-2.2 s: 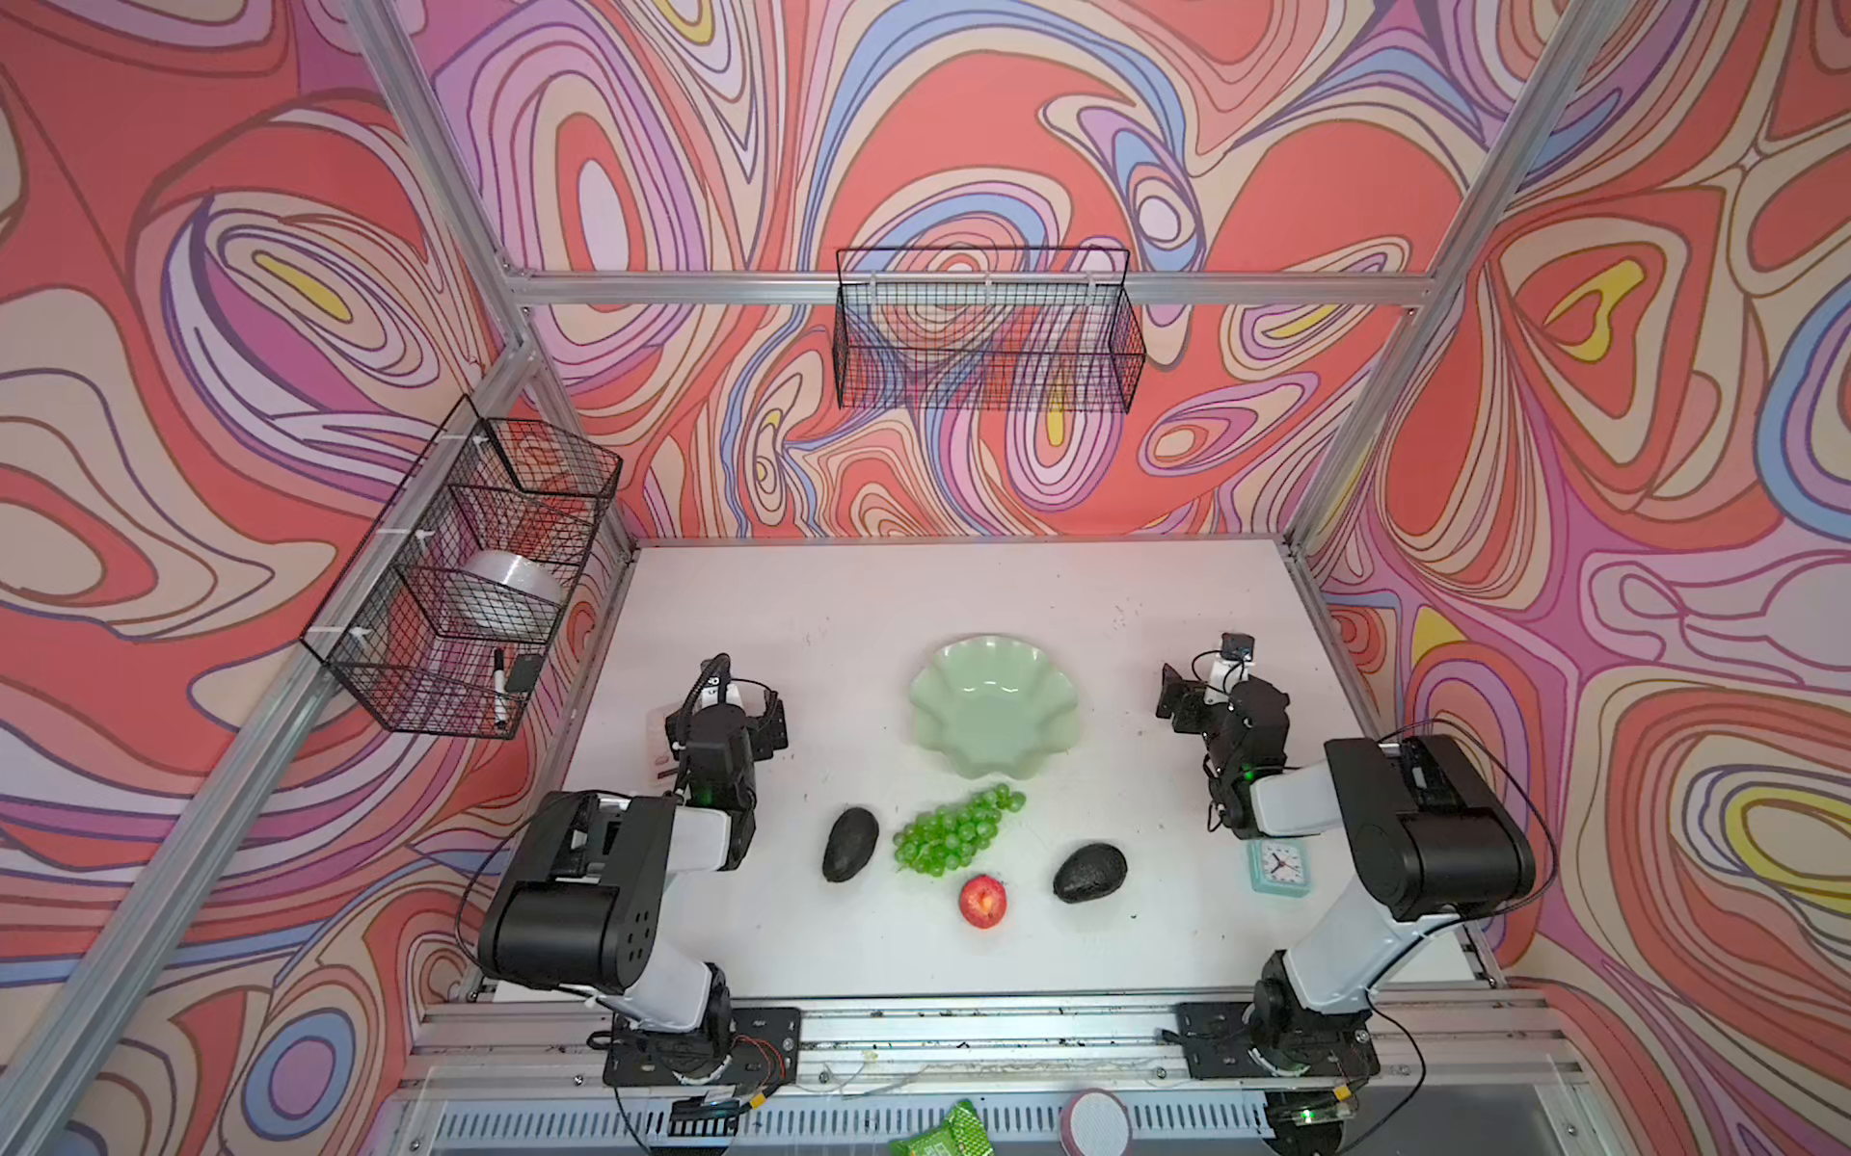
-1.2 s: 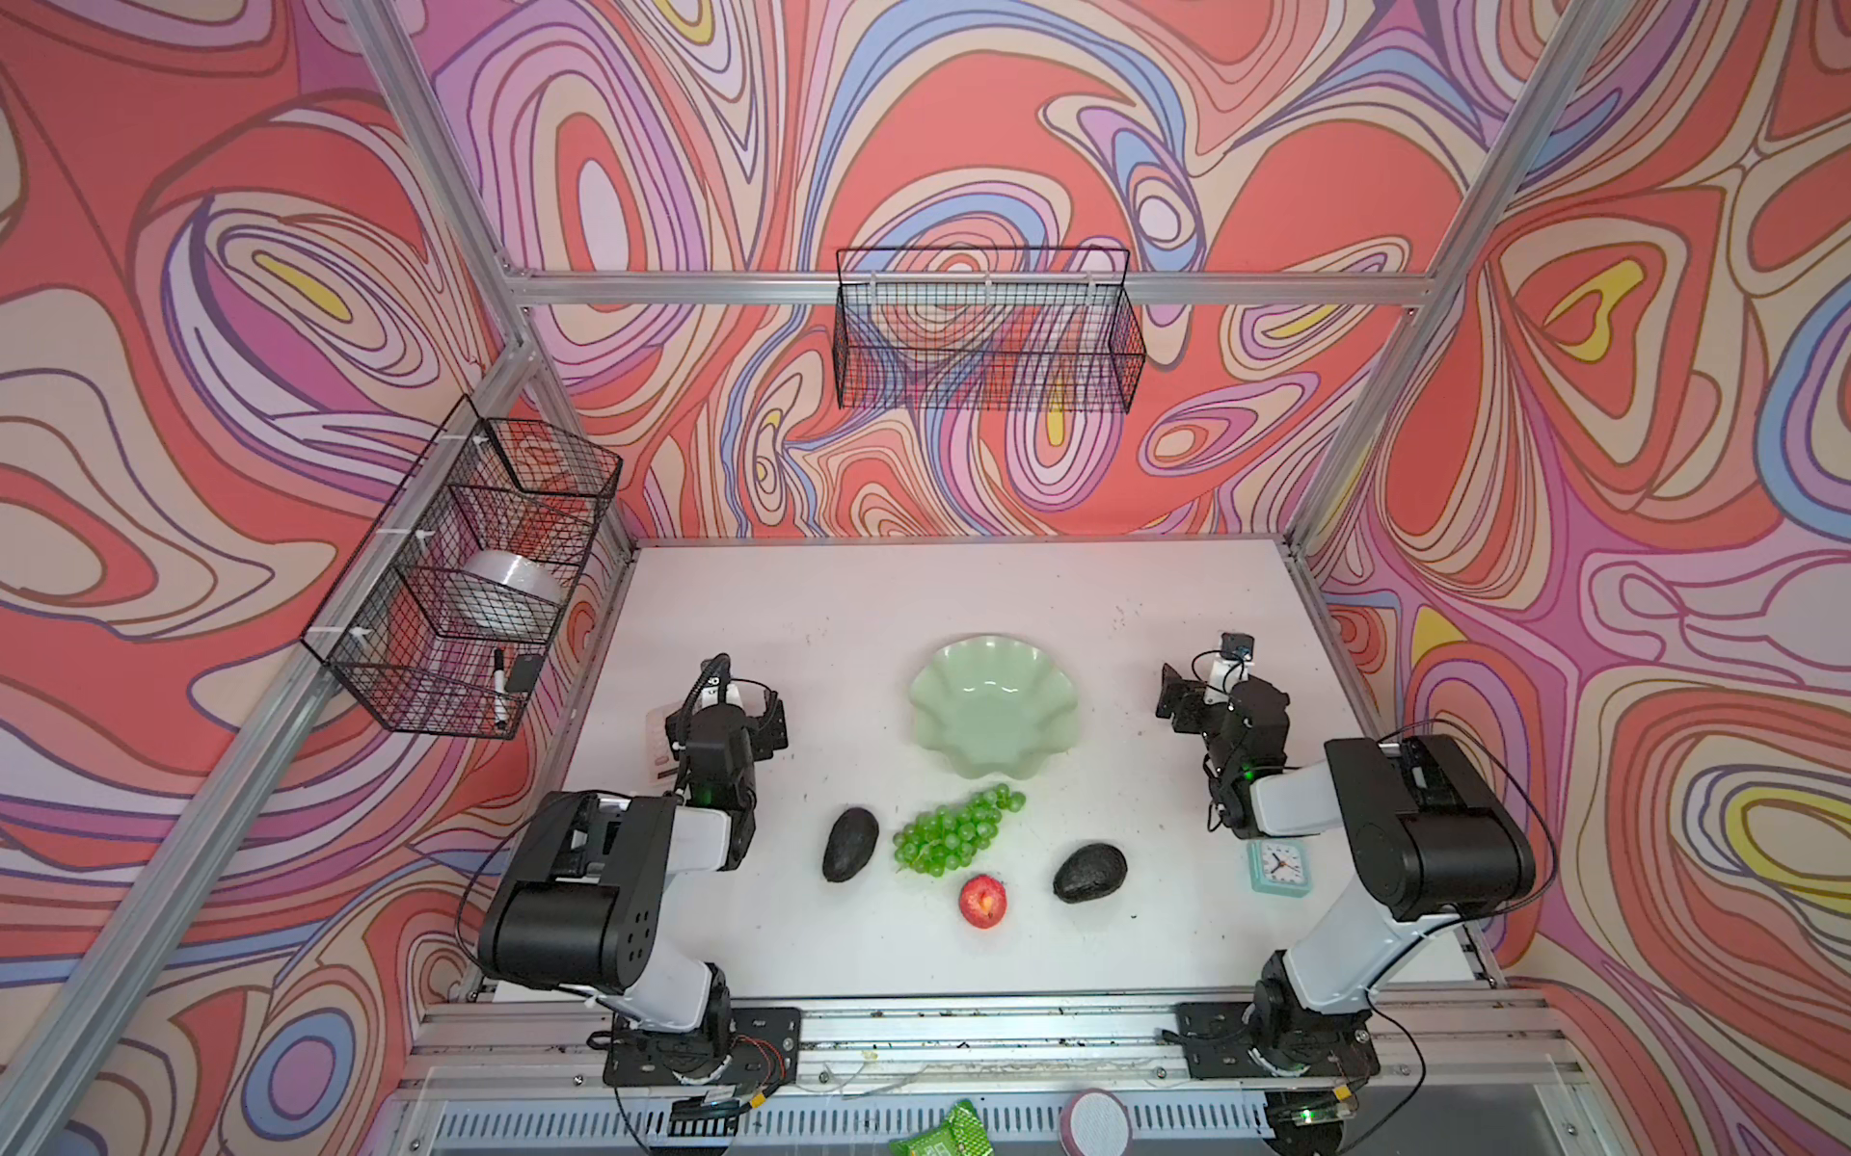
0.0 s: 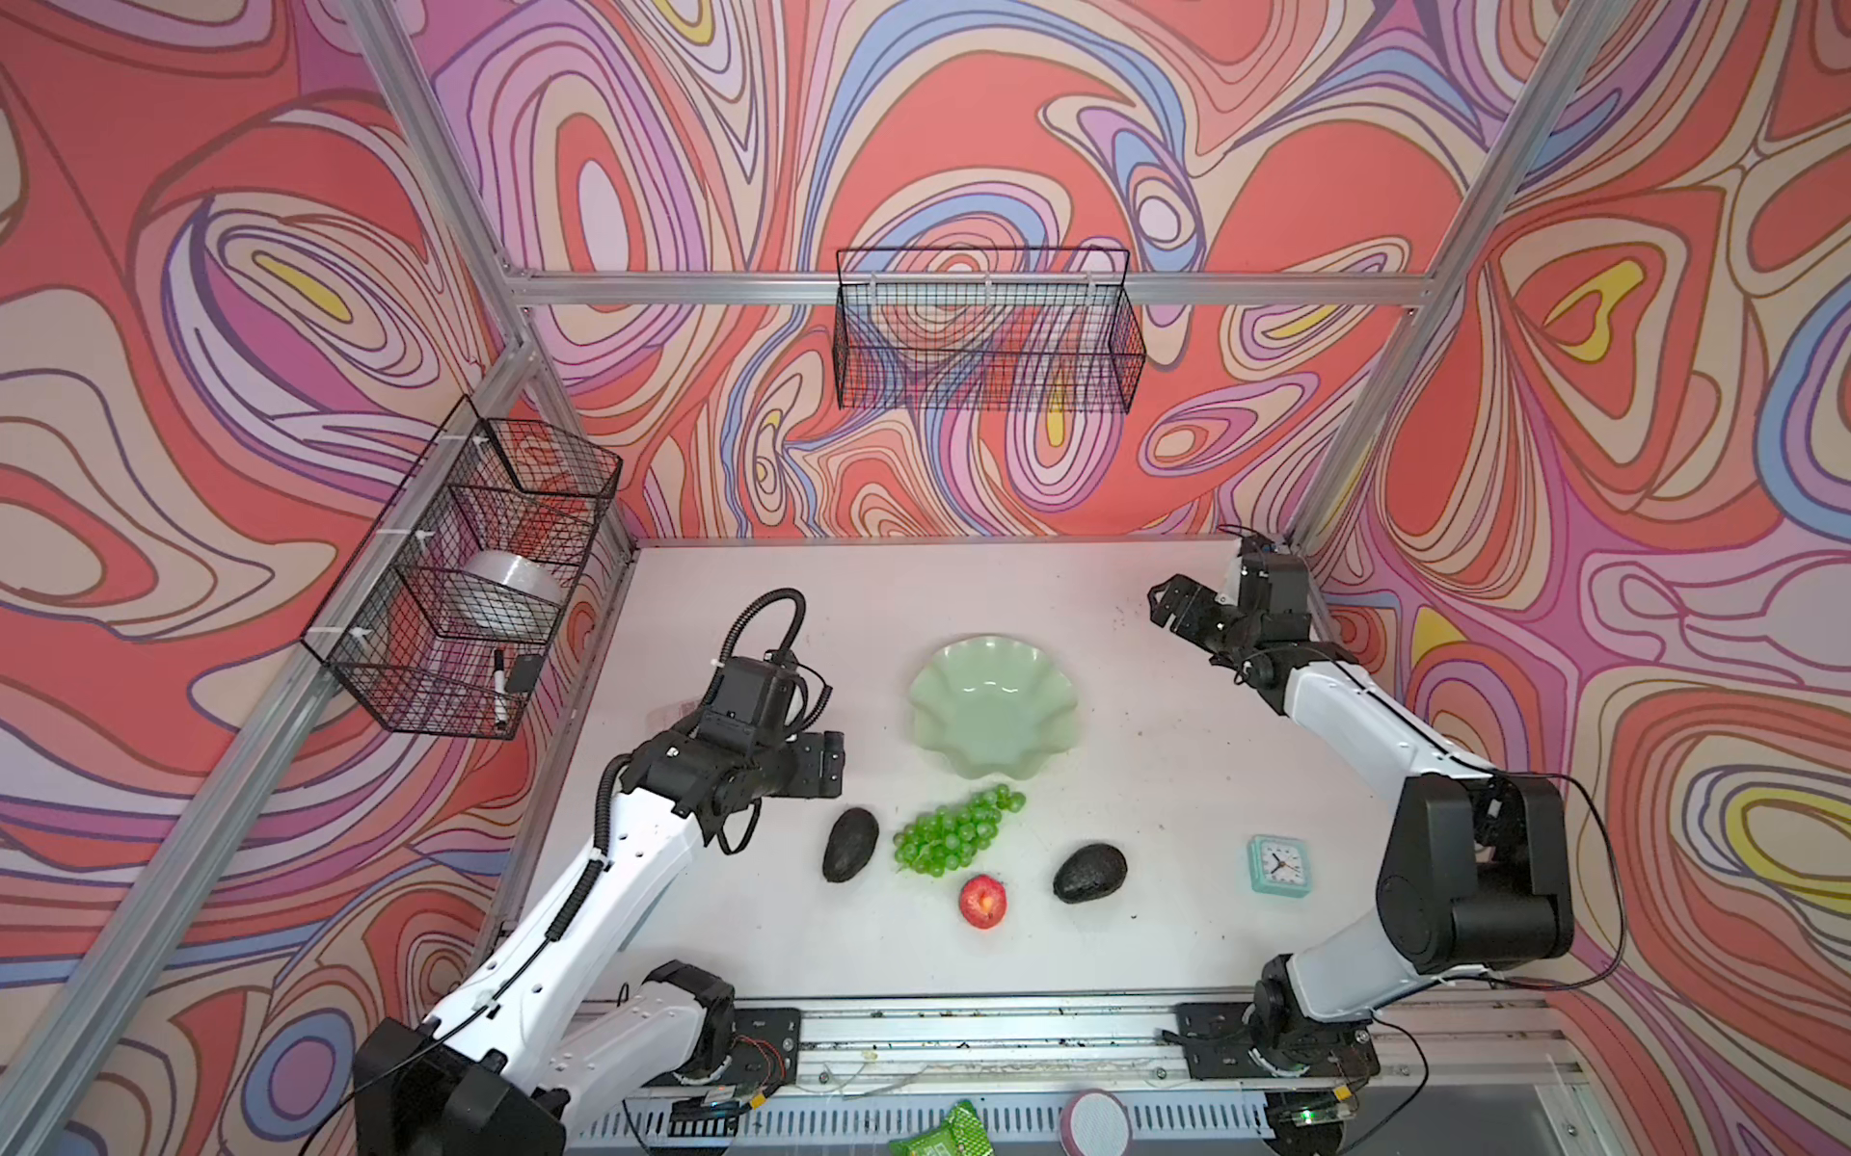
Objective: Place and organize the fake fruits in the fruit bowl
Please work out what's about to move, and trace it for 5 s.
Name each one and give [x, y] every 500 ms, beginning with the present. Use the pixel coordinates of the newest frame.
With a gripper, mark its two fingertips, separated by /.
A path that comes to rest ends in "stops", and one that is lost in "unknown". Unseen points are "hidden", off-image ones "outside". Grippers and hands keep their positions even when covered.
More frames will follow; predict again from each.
dark avocado: [850, 844] [850, 844] [847, 846] [887, 773] [956, 669] [986, 683] [986, 700] stops
robot's left gripper: [769, 756]/[839, 758] [802, 814]/[871, 816] [821, 837]/[873, 838] [847, 769]/[887, 769] [950, 649]/[987, 654] [976, 679]/[1011, 686] [973, 695]/[1007, 702] [970, 697]/[1010, 704] [956, 659]/[1013, 667] [794, 640]/[867, 625] [758, 664]/[832, 644]
robot's right gripper: [1151, 591]/[1203, 619] [1148, 594]/[1199, 624] [1148, 597]/[1198, 627] [1147, 598]/[1198, 628] [1155, 603]/[1208, 633] [1161, 618]/[1217, 646] [1160, 619]/[1216, 648] [1160, 620]/[1216, 649] [1095, 694]/[1157, 715] [1081, 830]/[1154, 863] [1050, 845]/[1118, 883]

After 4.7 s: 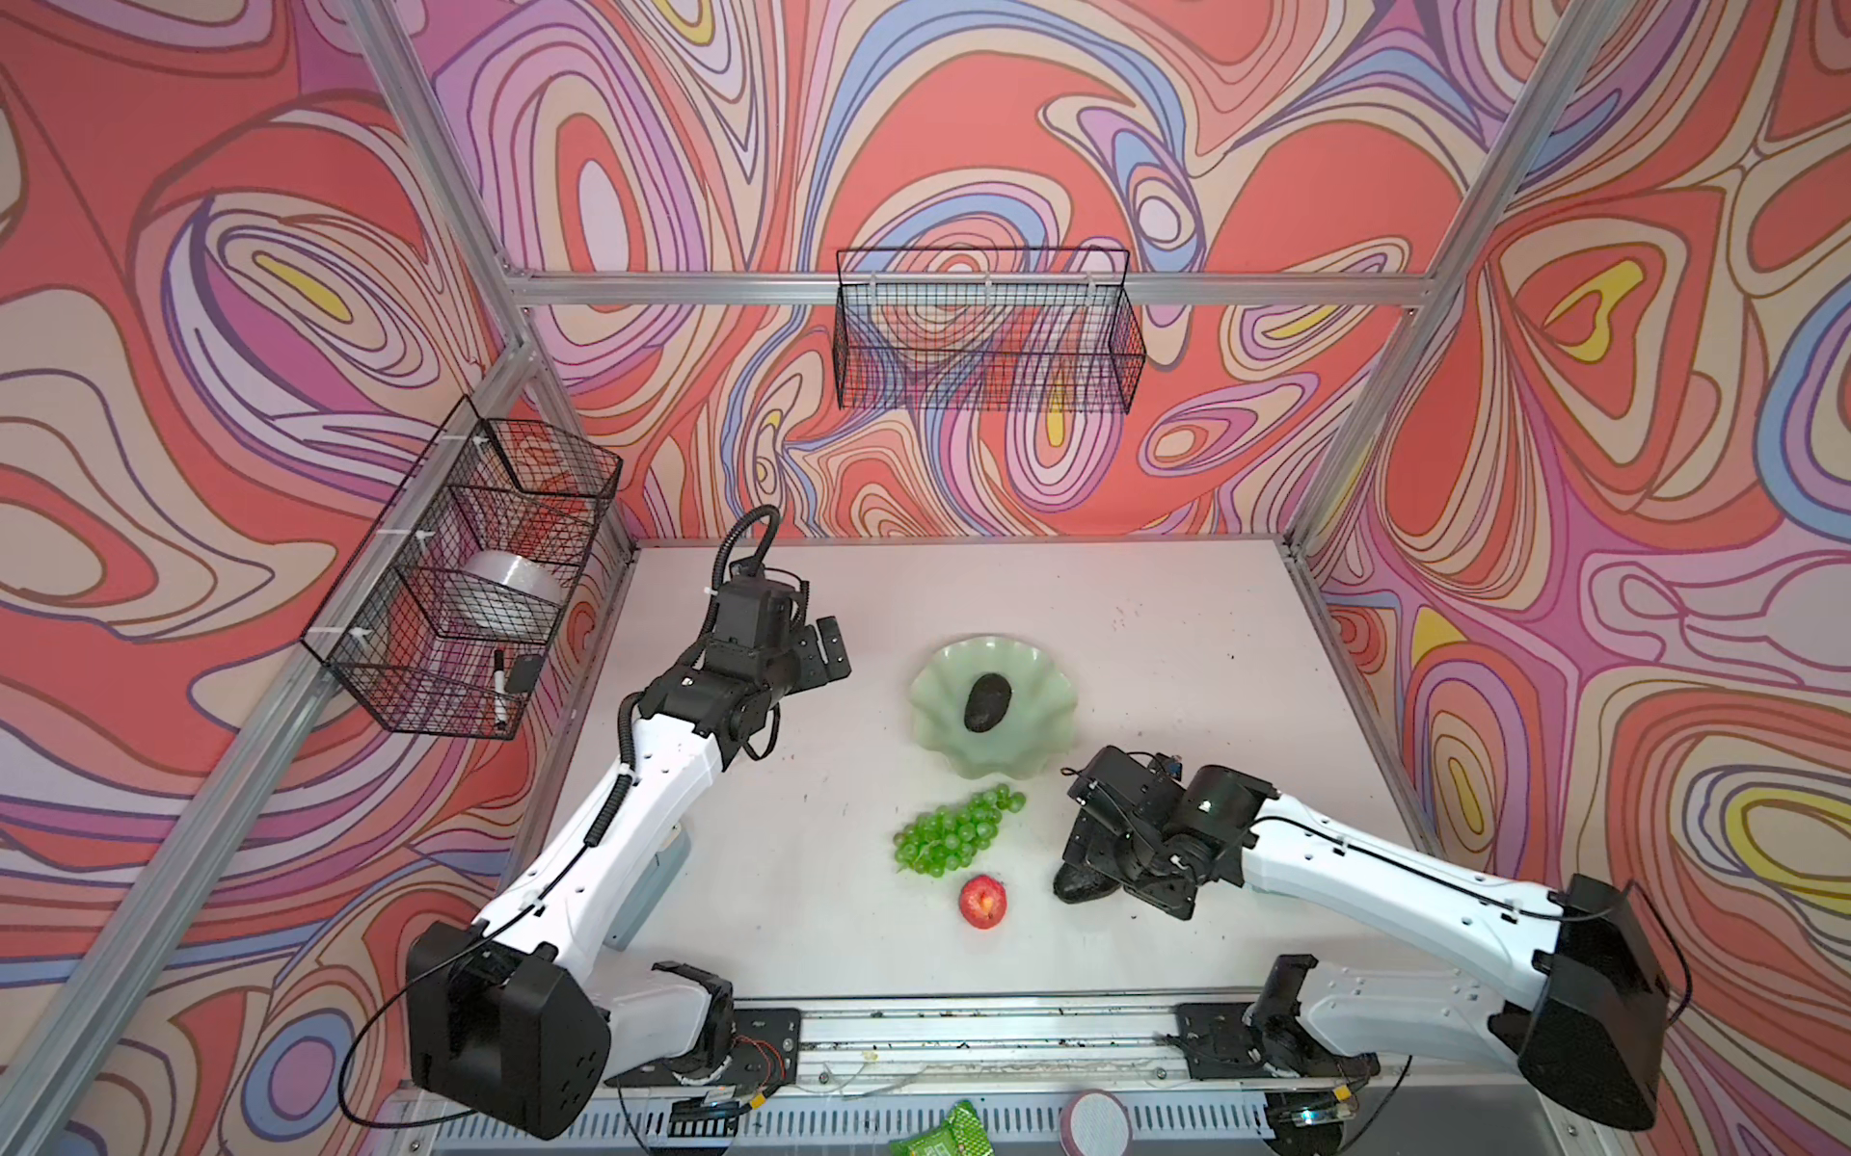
dark avocado: [1090, 873] [1090, 875] [1089, 874] [1087, 868] [1073, 776] [1046, 704] [1026, 706] stops
robot's left gripper: [763, 657]/[837, 638] [755, 661]/[830, 644] [734, 646]/[812, 631] [729, 647]/[807, 632] [720, 649]/[798, 633] [712, 653]/[791, 636] stops
robot's right gripper: [1075, 850]/[1147, 887] [1046, 850]/[1113, 887] [1064, 844]/[1111, 865] [1063, 841]/[1106, 855] [1040, 732]/[1085, 742] [1018, 664]/[1058, 675] [1007, 677]/[1044, 690] [1009, 685]/[1044, 699] [1006, 681]/[1049, 697] [962, 744]/[1013, 735] [942, 896]/[993, 872]

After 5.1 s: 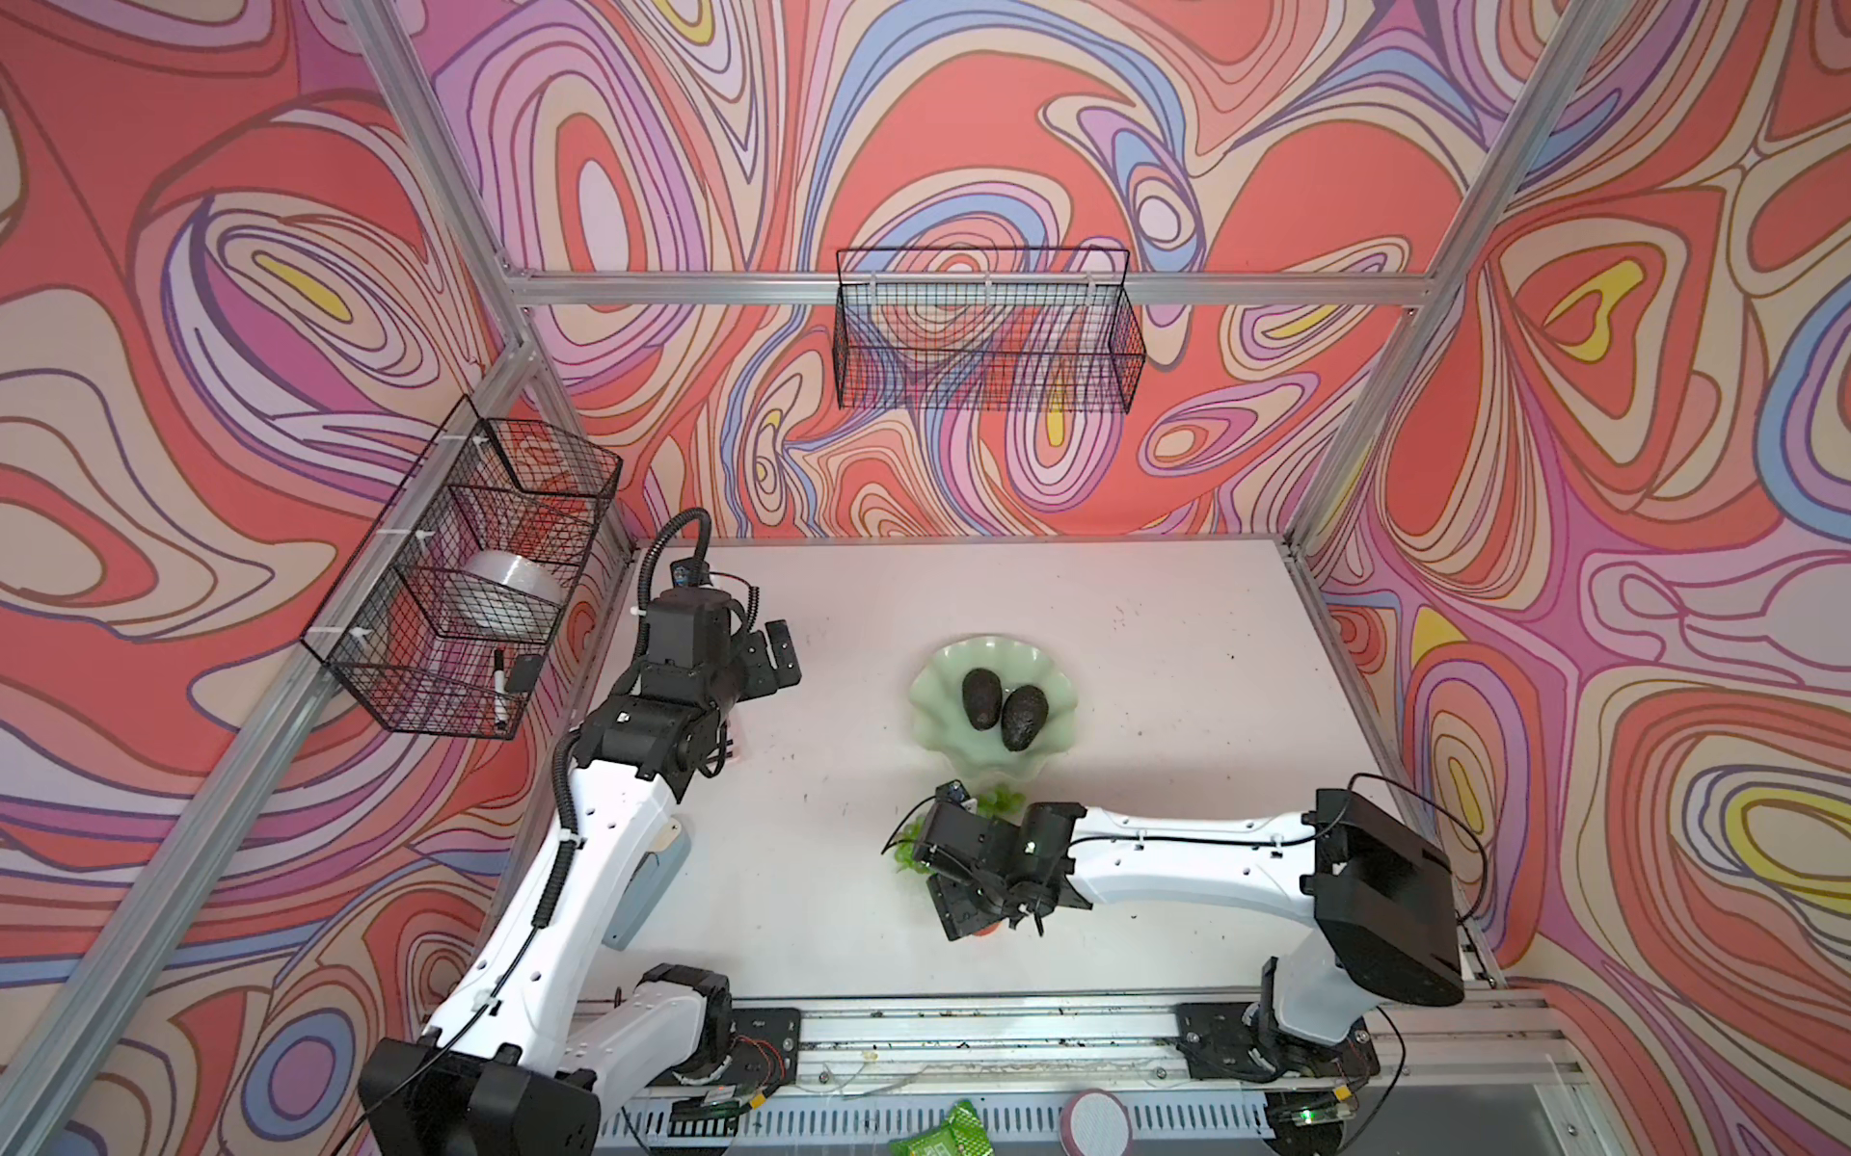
red apple: [983, 907] hidden hidden hidden hidden hidden hidden [1009, 665] stops
robot's left gripper: [703, 655]/[783, 636] [703, 655]/[783, 636] [703, 655]/[783, 636] [700, 655]/[781, 636] [696, 655]/[776, 635] [694, 655]/[775, 635] [694, 655]/[775, 635] [733, 679]/[805, 665] [887, 782]/[945, 822] [936, 791]/[986, 844] [930, 809]/[978, 858]
robot's right gripper: [943, 908]/[994, 884] [956, 913]/[1004, 896] [983, 846]/[1021, 836] [1013, 656]/[1048, 653] [995, 658]/[1026, 652] [995, 662]/[1025, 657] [990, 663]/[1027, 657] [992, 622]/[1043, 619] [1026, 611]/[1093, 615] [1059, 608]/[1127, 613] [1068, 608]/[1137, 613]

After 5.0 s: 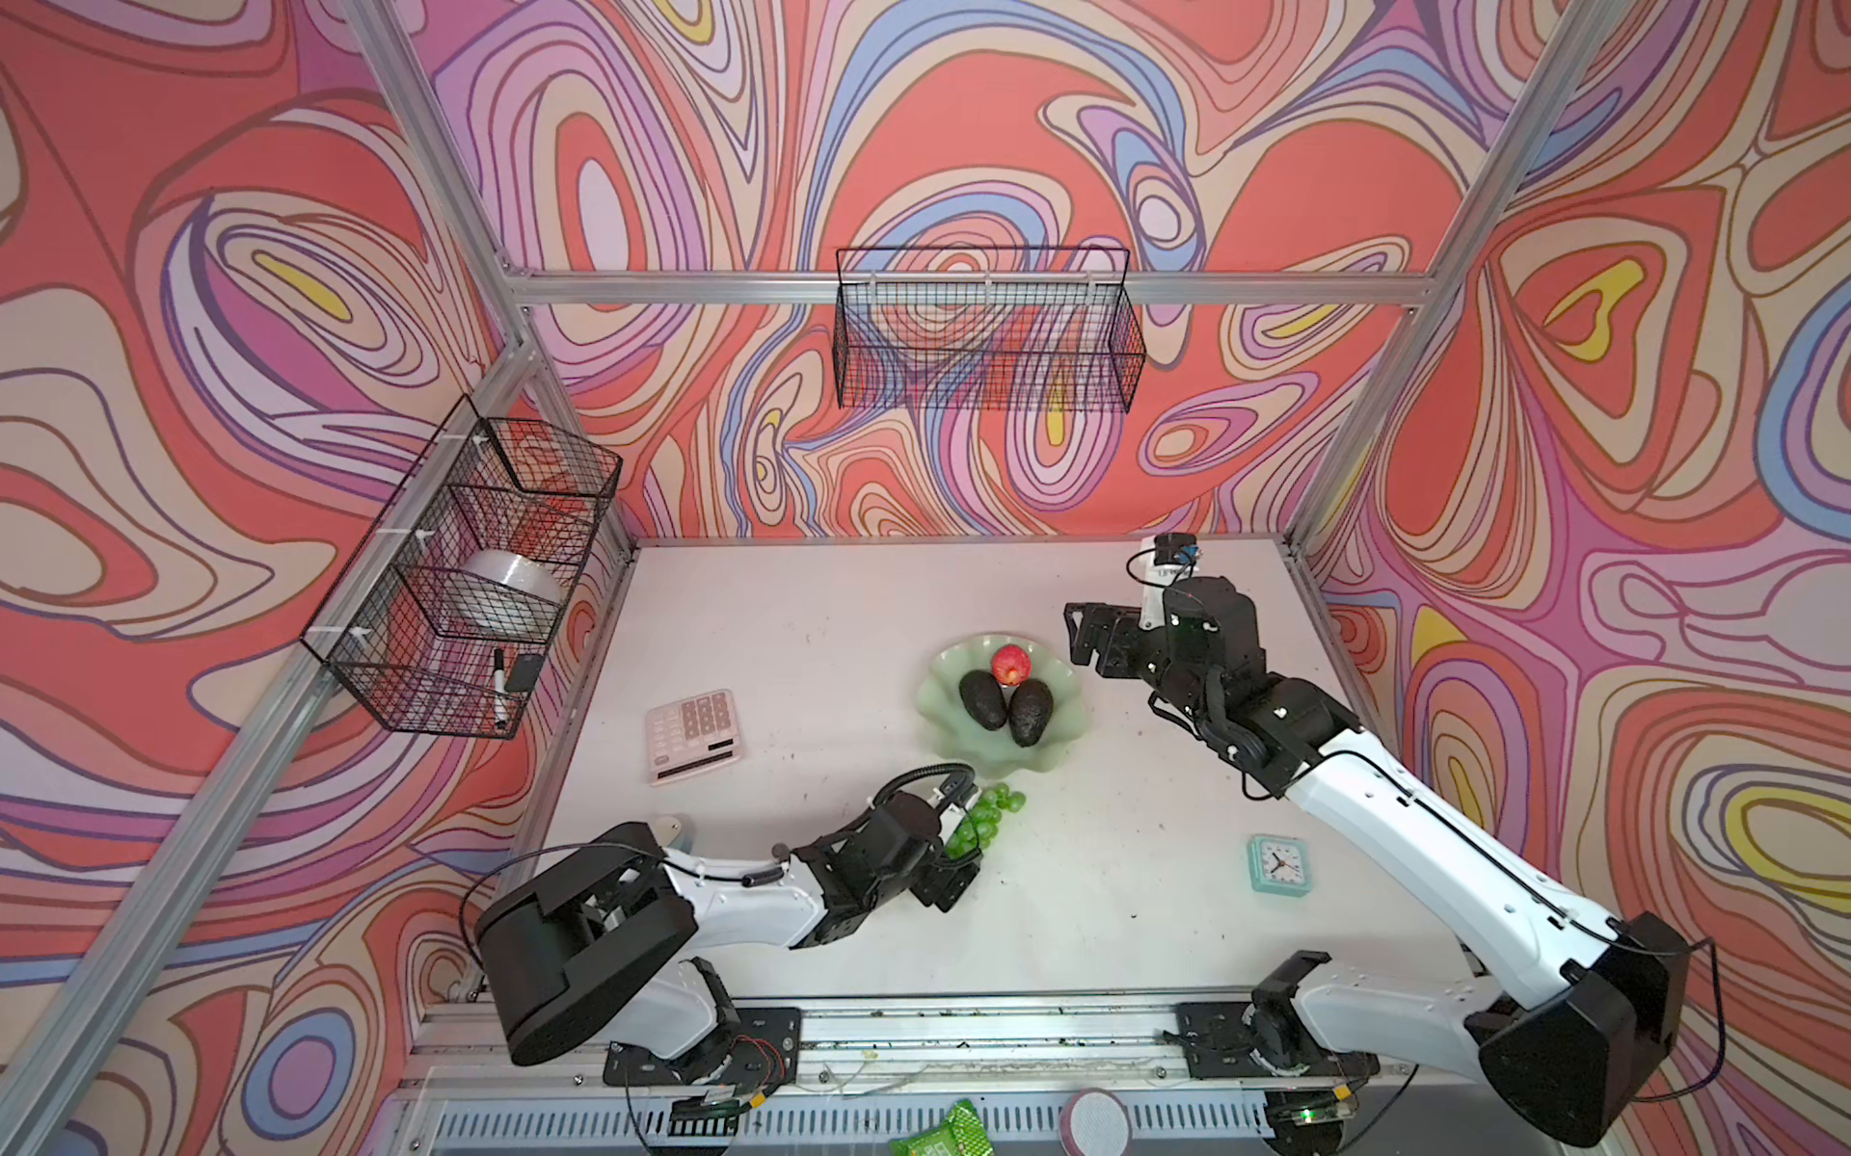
green grape bunch: [963, 829] [963, 829] [946, 827] [937, 832] [941, 835] [946, 832] [936, 828] [925, 800] [954, 714] [983, 714] [986, 720]
robot's left gripper: [930, 809]/[978, 858] [938, 804]/[984, 847] [937, 814]/[966, 842] [922, 812]/[946, 834] [916, 827]/[958, 872] [929, 822]/[965, 857] [930, 824]/[950, 843] [919, 776]/[943, 797] [942, 681]/[970, 699] [974, 661]/[1003, 676] [963, 651]/[1013, 672]

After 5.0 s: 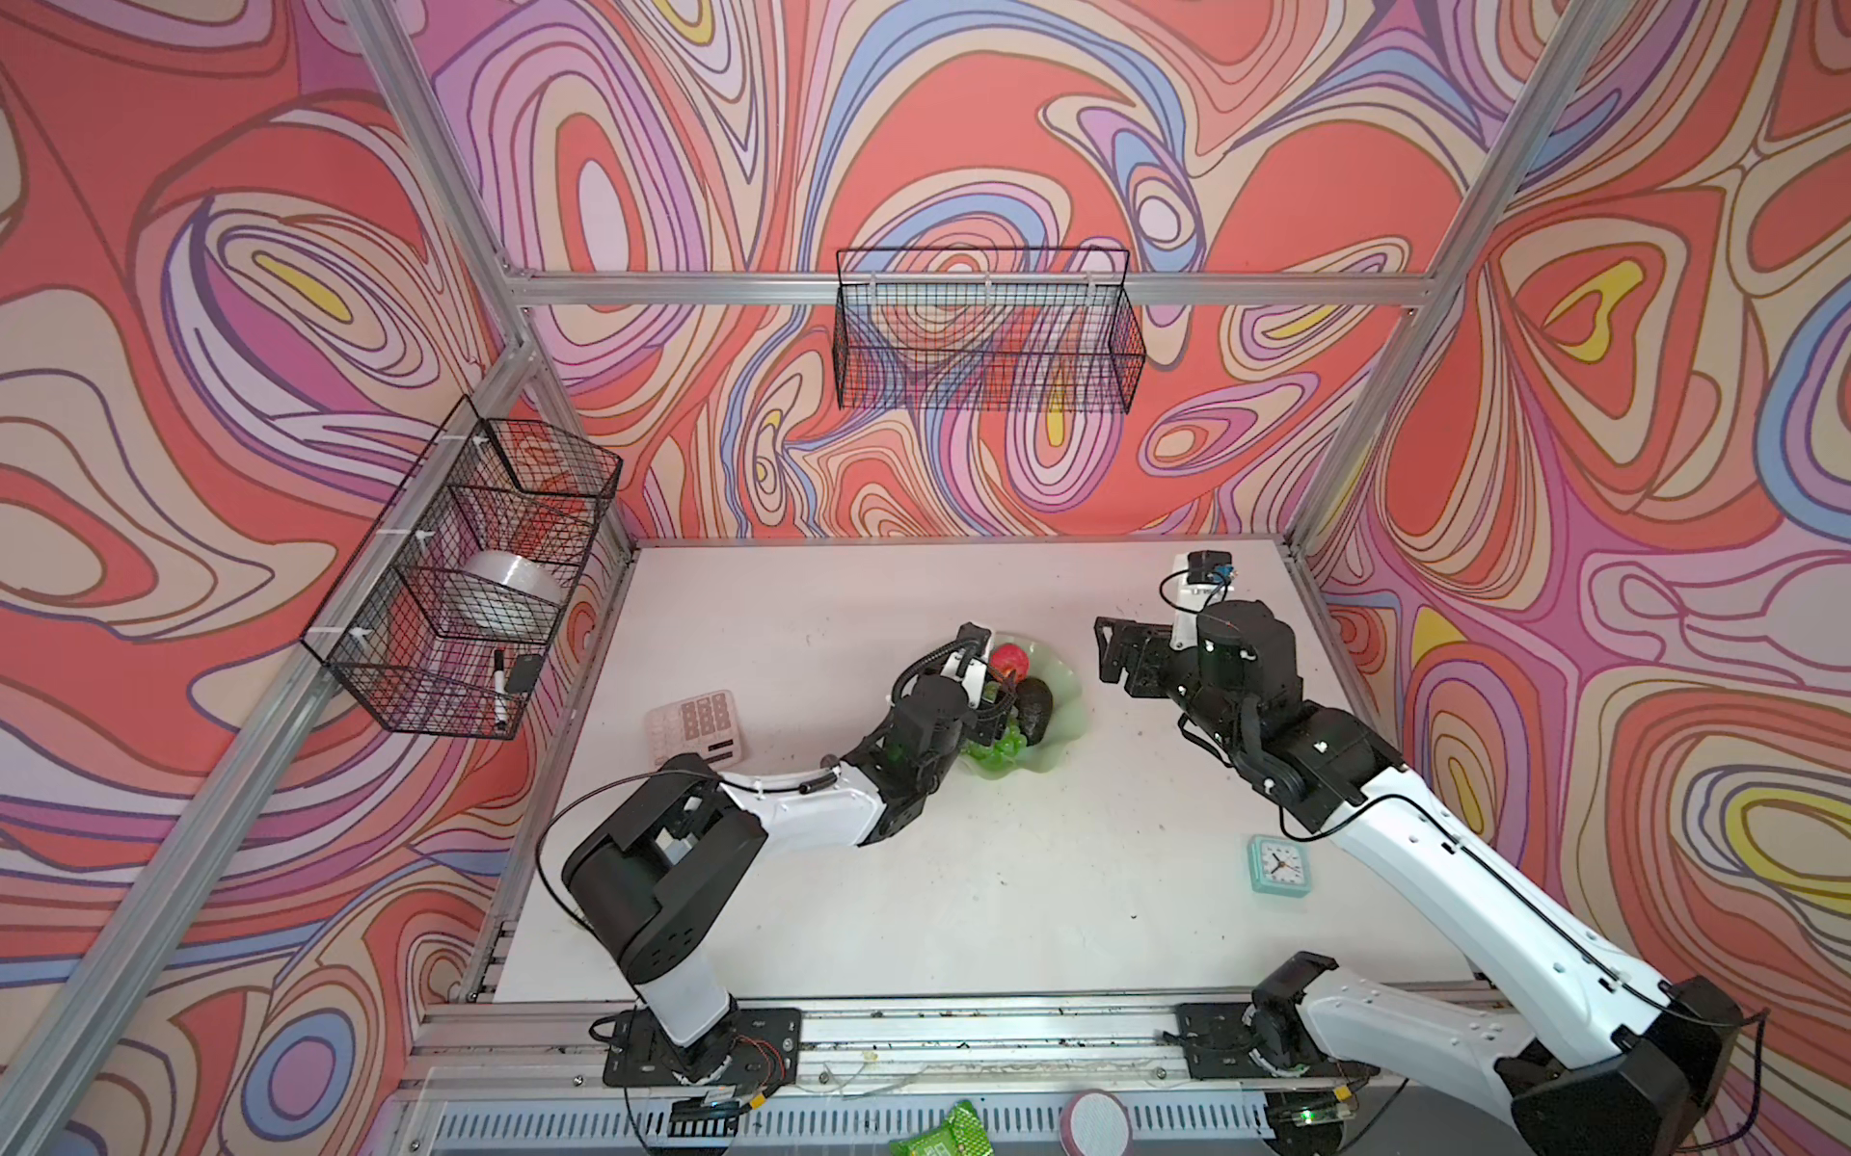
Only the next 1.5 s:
robot's left gripper: [963, 651]/[1013, 672] [798, 636]/[882, 649] [666, 744]/[743, 728] [696, 731]/[767, 723]
robot's right gripper: [1098, 622]/[1170, 626] [1104, 636]/[1174, 639] [1180, 683]/[1249, 697] [1172, 677]/[1239, 685]

